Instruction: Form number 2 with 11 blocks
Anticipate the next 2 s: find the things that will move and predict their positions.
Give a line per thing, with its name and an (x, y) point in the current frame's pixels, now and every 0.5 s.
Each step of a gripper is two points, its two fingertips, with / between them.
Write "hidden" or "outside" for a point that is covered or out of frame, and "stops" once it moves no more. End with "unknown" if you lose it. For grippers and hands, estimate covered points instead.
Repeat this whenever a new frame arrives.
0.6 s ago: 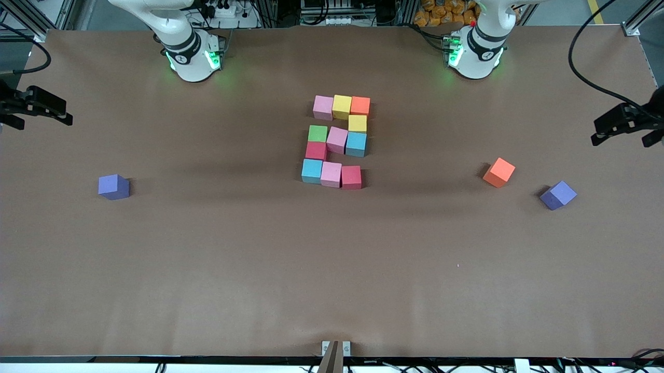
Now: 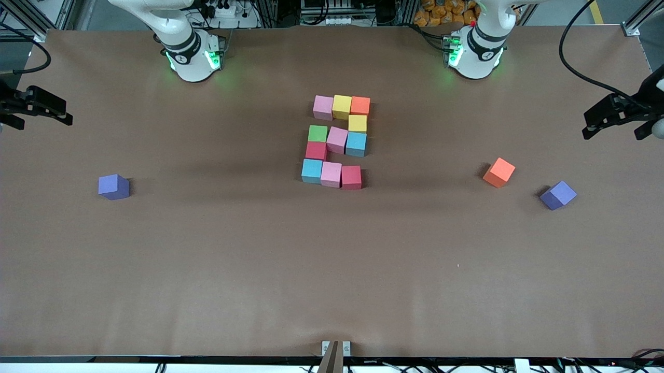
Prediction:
robot's left gripper: (585, 136)/(633, 136) (575, 135)/(623, 136) (569, 134)/(616, 136) (565, 133)/(612, 136) (564, 133)/(611, 136)

